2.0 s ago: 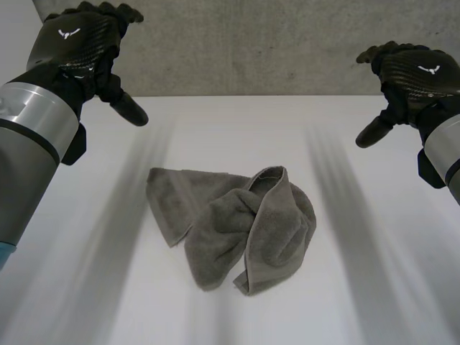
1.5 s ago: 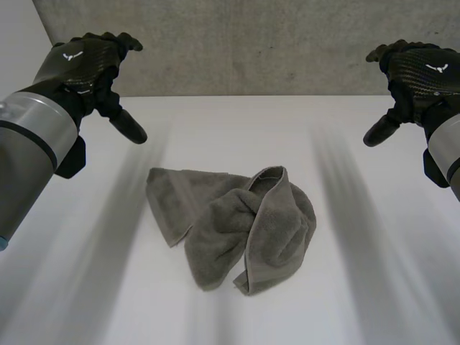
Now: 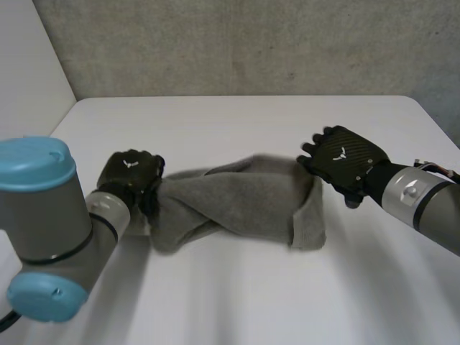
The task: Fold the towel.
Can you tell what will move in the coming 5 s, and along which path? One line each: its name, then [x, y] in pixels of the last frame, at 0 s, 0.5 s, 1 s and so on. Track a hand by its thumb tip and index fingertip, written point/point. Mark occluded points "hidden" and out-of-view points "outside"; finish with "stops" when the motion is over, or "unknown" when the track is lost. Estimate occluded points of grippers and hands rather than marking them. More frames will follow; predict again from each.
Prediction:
grey towel: [226, 203] [223, 221] [208, 225] [208, 224] [206, 224] [211, 221] [188, 107] [196, 122] [217, 186] stops
left robot hand: [152, 214]/[161, 164] [144, 253]/[159, 207] [139, 269]/[150, 213] [113, 227]/[122, 197] [113, 225]/[123, 195] [100, 211]/[111, 181] outside [115, 201]/[124, 171] [109, 207]/[119, 172] [107, 202]/[117, 164] [109, 197]/[118, 161]
right robot hand: [351, 205]/[300, 160] [328, 200]/[309, 136] [298, 221]/[290, 188] [309, 180]/[298, 162] [287, 215]/[277, 190] [314, 204]/[296, 182] outside [293, 224]/[269, 203] [300, 210]/[282, 184] [297, 218]/[285, 171] [294, 224]/[286, 170]

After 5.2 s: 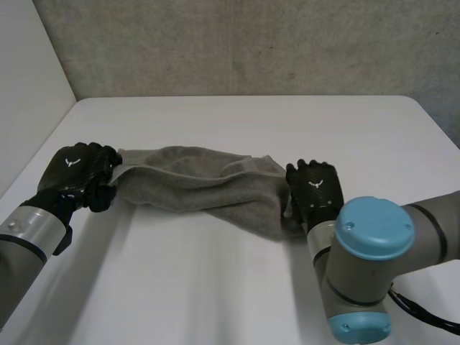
grey towel: [215, 188] [215, 188] [214, 181] [212, 149] [212, 144] [212, 140] [214, 155] [216, 175] [216, 114] [216, 145] [214, 169]
left robot hand: [109, 198]/[119, 162] [109, 199]/[119, 164] [100, 189]/[109, 153] [65, 143]/[73, 105] [83, 142]/[90, 107] [101, 140]/[107, 109] [85, 124]/[89, 90] [61, 104]/[63, 66] [84, 70]/[92, 35] [101, 149]/[108, 119] [99, 195]/[109, 162]
right robot hand: [296, 219]/[289, 170] [310, 216]/[300, 171] [314, 207]/[303, 172] [340, 114]/[329, 89] [331, 127]/[317, 103] [322, 140]/[304, 118] [344, 135]/[325, 116] [374, 126]/[354, 109] [371, 25]/[353, 19] [336, 133]/[318, 111] [338, 199]/[322, 176]

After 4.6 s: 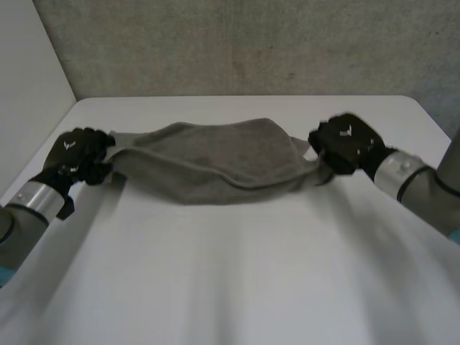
grey towel: [216, 162] [214, 171] [211, 172] [208, 173] [210, 163] [215, 119] [223, 50] [222, 112] [224, 179] [226, 194] [227, 201]
left robot hand: [106, 172]/[113, 142] [97, 201]/[108, 167] [98, 219]/[116, 183] [97, 228]/[115, 192] [76, 193]/[87, 157] [49, 146]/[61, 104] outside [98, 185]/[110, 155] [72, 180]/[87, 146] [90, 177]/[104, 151] [115, 187]/[130, 147]
right robot hand: [332, 169]/[314, 145] [339, 206]/[324, 183] [330, 221]/[311, 190] [327, 228]/[305, 194] [352, 176]/[332, 145] [387, 99]/[369, 72] outside [342, 192]/[322, 167] [388, 166]/[364, 140] [380, 159]/[358, 137] [356, 182]/[330, 147]

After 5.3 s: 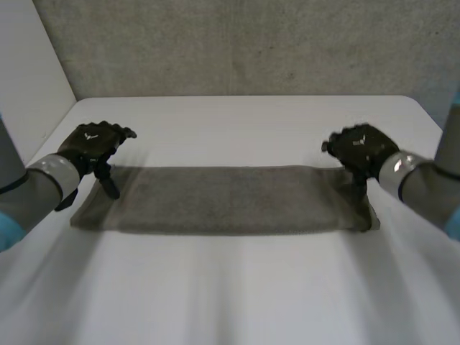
grey towel: [228, 200] [237, 199] [264, 205] [240, 206] [239, 208] [237, 207] [238, 209] [238, 210] [237, 209] [233, 209] [233, 209]
left robot hand: [116, 196]/[134, 136] [119, 222]/[139, 157] [118, 220]/[137, 153] [134, 216]/[155, 147] [173, 220]/[198, 151] [214, 233]/[240, 167] [179, 207]/[185, 148] [180, 201]/[182, 142] [195, 202]/[198, 141] [178, 198]/[170, 140] [184, 206]/[181, 146]
right robot hand: [358, 199]/[324, 147] [372, 226]/[351, 197] [347, 211]/[326, 184] [255, 212]/[227, 175] [301, 233]/[265, 185] [309, 247]/[276, 198] [310, 255]/[282, 216] [311, 255]/[284, 215] [313, 252]/[286, 210] [315, 248]/[287, 206] [306, 251]/[279, 208]

